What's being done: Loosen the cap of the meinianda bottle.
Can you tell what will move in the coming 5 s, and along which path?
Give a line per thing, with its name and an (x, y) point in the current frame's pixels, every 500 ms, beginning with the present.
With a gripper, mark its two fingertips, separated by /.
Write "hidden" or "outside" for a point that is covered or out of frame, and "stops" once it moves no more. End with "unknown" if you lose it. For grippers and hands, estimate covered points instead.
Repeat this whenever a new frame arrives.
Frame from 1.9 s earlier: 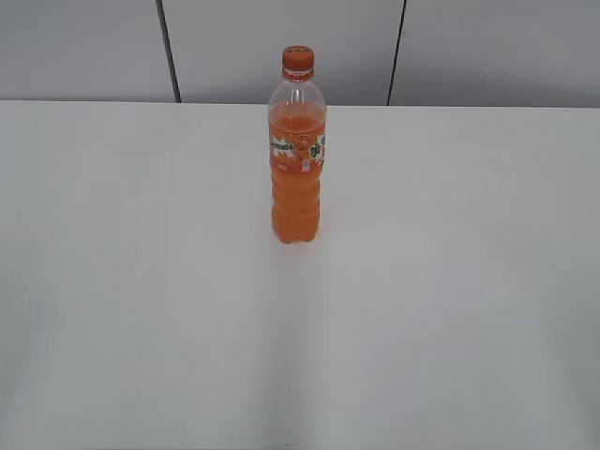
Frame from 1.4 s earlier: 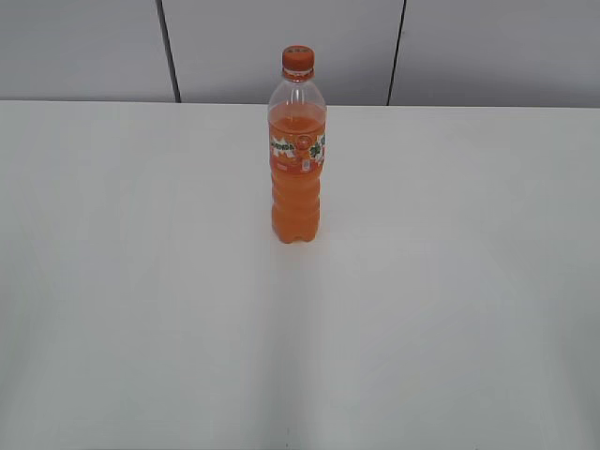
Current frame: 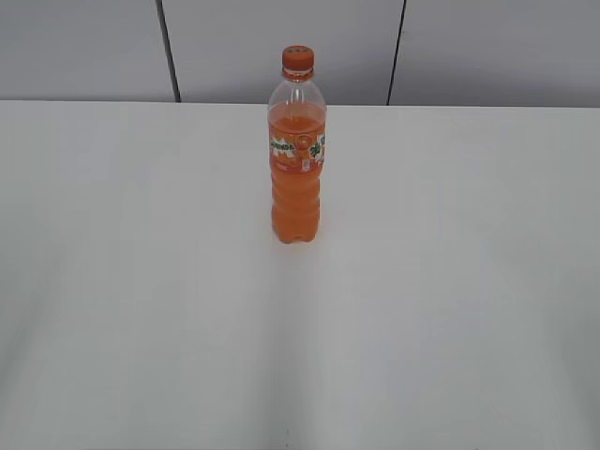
robot's left gripper: outside outside outside outside outside outside/(16, 77) (75, 138)/(104, 152) (133, 179)/(161, 202) (183, 168)/(206, 194) (243, 170)/(266, 197) (279, 158)/(303, 183)

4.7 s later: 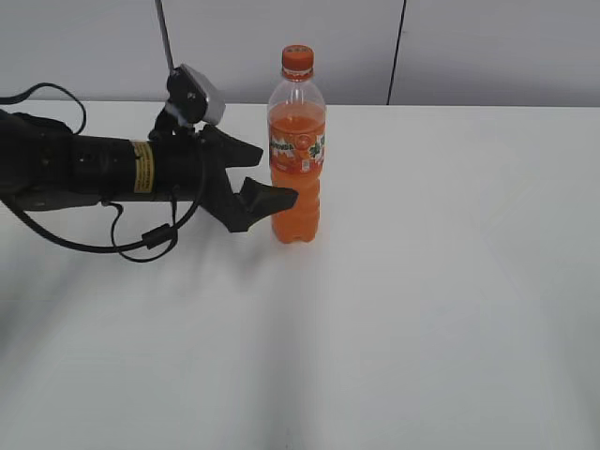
orange soda bottle: (296, 152) (296, 152) (298, 154) (306, 164) (314, 175) stops
orange bottle cap: (298, 58) (298, 58) (300, 61) (309, 71) (318, 81) stops
robot's left gripper: (260, 165)/(283, 192) (289, 155)/(313, 181) (292, 158)/(311, 177) (296, 160)/(314, 179) (312, 178)/(325, 202) stops
robot's right gripper: outside outside outside outside outside outside outside (595, 28)/outside (496, 18)/(541, 17) (382, 13)/(425, 9) (320, 50)/(361, 43)

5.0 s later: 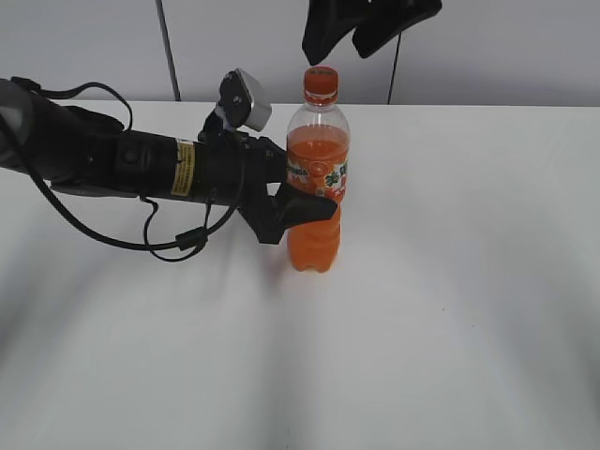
robot's right gripper: (319, 54)/(360, 48) (309, 79)/(348, 71) (307, 88)/(345, 77) (308, 80)/(341, 70) (308, 80)/(341, 70) (307, 85)/(339, 75) (310, 84)/(332, 77) (317, 90)/(321, 69) (336, 86)/(325, 63) (337, 84)/(324, 63) (335, 72)/(331, 27)

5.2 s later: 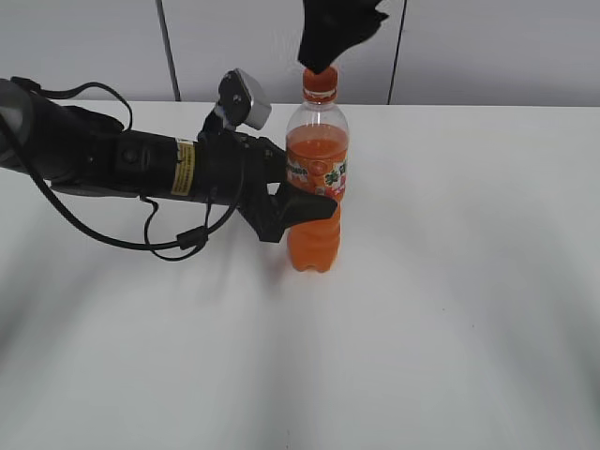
orange bottle cap: (320, 79) (320, 79) (320, 79) (320, 79) (320, 79) (320, 79) (321, 68) (322, 56) (322, 47) hidden hidden
robot's right gripper: (320, 61)/(345, 22) (304, 56)/(355, 44) (298, 82)/(345, 70) (303, 84)/(340, 74) (310, 89)/(335, 82) (318, 94)/(326, 75) (328, 97)/(318, 74) (330, 81)/(320, 57) (331, 57)/(330, 32) outside outside

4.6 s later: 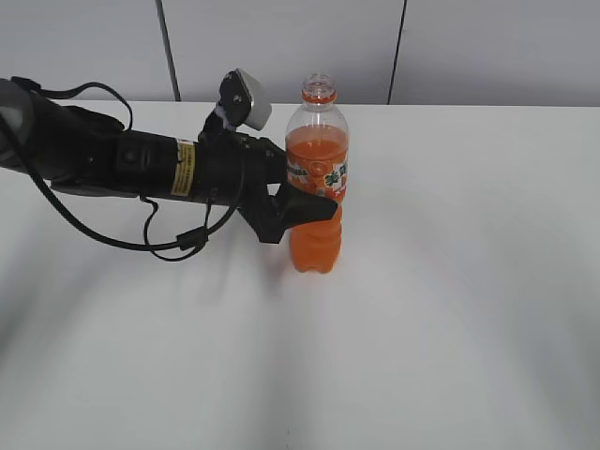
orange bottle cap: hidden hidden (562, 105) (533, 180) (511, 223) (504, 233) (498, 238) stops
robot's left gripper: (314, 181)/(327, 203) (314, 181)/(327, 203) (314, 181)/(327, 203) (314, 181)/(327, 203) (314, 181)/(327, 203) (314, 181)/(327, 203) (314, 181)/(327, 203) (308, 185)/(323, 216) (254, 196)/(260, 230) (191, 138)/(209, 164) (35, 69)/(77, 88)
robot's right gripper: outside outside (567, 81)/(591, 80) (515, 196)/(538, 196) (497, 225)/(518, 225) (492, 238)/(513, 239) (481, 239)/(524, 240) (484, 220)/(529, 222) (496, 193)/(543, 194) (541, 152)/(591, 142) (559, 120)/outside

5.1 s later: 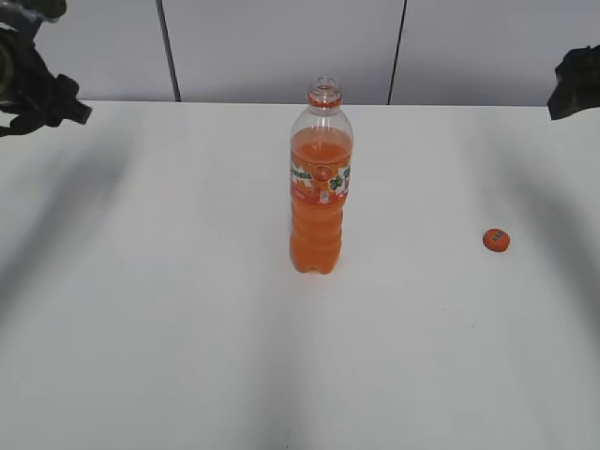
robot's left gripper: (20, 80)/(63, 98) (19, 204)/(61, 217) outside/(29, 227) outside outside outside outside outside outside outside outside
robot's right gripper: (563, 113)/outside (594, 99)/outside outside outside outside outside outside outside outside stops

